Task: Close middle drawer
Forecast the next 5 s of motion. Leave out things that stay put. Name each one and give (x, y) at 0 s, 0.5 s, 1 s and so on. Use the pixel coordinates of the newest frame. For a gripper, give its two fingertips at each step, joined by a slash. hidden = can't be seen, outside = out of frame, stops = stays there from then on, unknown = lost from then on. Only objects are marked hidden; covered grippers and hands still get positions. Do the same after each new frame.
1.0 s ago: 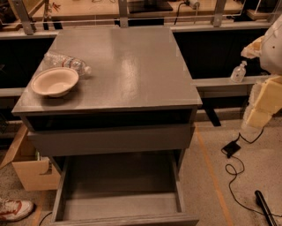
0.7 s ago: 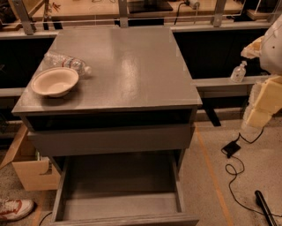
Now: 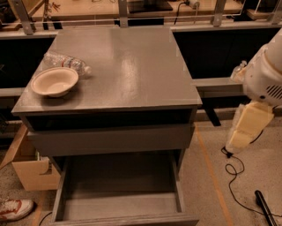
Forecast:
robot gripper: (234, 151)/(229, 140) (216, 169)/(213, 158) (199, 187)/(196, 177) (186, 209)/(183, 200) (173, 223)/(170, 219) (168, 224)/(165, 224) (173, 224)/(169, 224) (178, 224)/(172, 223) (181, 224)/(174, 224) stops

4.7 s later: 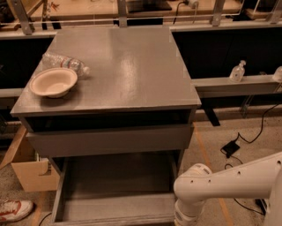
grey middle drawer: (120, 191) (120, 191) (120, 190) (119, 187) (119, 184) (119, 180) (118, 177) (118, 173) (118, 169) (117, 166) (117, 162)
robot gripper: (181, 224)/(175, 224) (181, 224)/(175, 224) (177, 224)/(172, 222) (172, 224)/(168, 217) (167, 219)/(163, 212) (165, 213)/(161, 207) (163, 207)/(158, 201) (159, 201)/(155, 195) (154, 193)/(150, 188) (149, 186)/(145, 181) (146, 181)/(142, 176)

